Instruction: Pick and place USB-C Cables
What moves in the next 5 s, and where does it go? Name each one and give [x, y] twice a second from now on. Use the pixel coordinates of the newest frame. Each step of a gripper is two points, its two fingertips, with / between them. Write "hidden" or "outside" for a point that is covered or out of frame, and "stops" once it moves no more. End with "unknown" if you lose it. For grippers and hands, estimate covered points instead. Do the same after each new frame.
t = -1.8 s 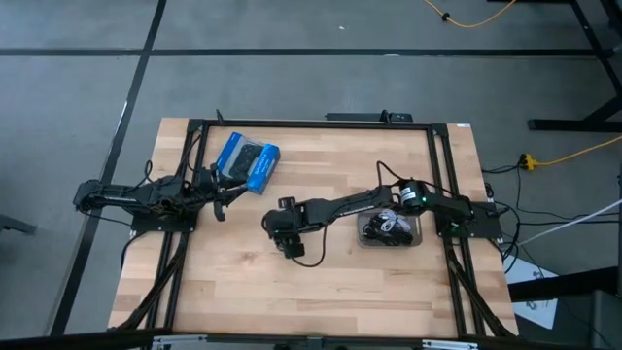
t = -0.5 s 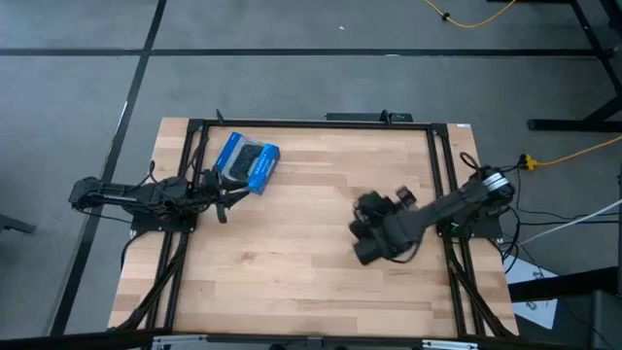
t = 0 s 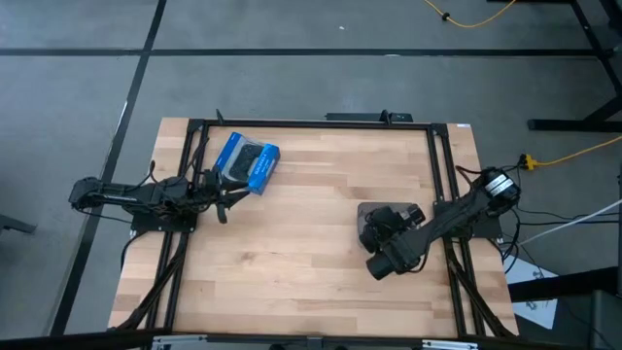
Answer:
left gripper: [248, 184]/[250, 192] [248, 184]/[250, 192] [248, 184]/[250, 192] [250, 196]/[250, 203] [251, 199]/[250, 207] [251, 196]/[250, 204] [251, 194]/[250, 202] [251, 193]/[250, 200] [251, 191]/[251, 199] [250, 194]/[250, 202] [250, 197]/[250, 206]
right gripper: [372, 231]/[374, 235] [371, 227]/[375, 234] [365, 228]/[373, 242] [351, 255]/[350, 271] [344, 248]/[343, 264] [343, 218]/[346, 234] [349, 204]/[355, 220] [361, 202]/[366, 218] [373, 199]/[377, 215] stops

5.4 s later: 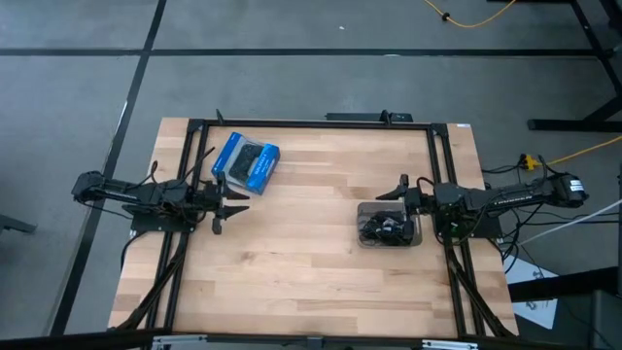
right gripper: [375, 198]/[378, 215] [375, 198]/[378, 215] [380, 197]/[382, 213] [384, 198]/[386, 213] [387, 199]/[390, 214] stops

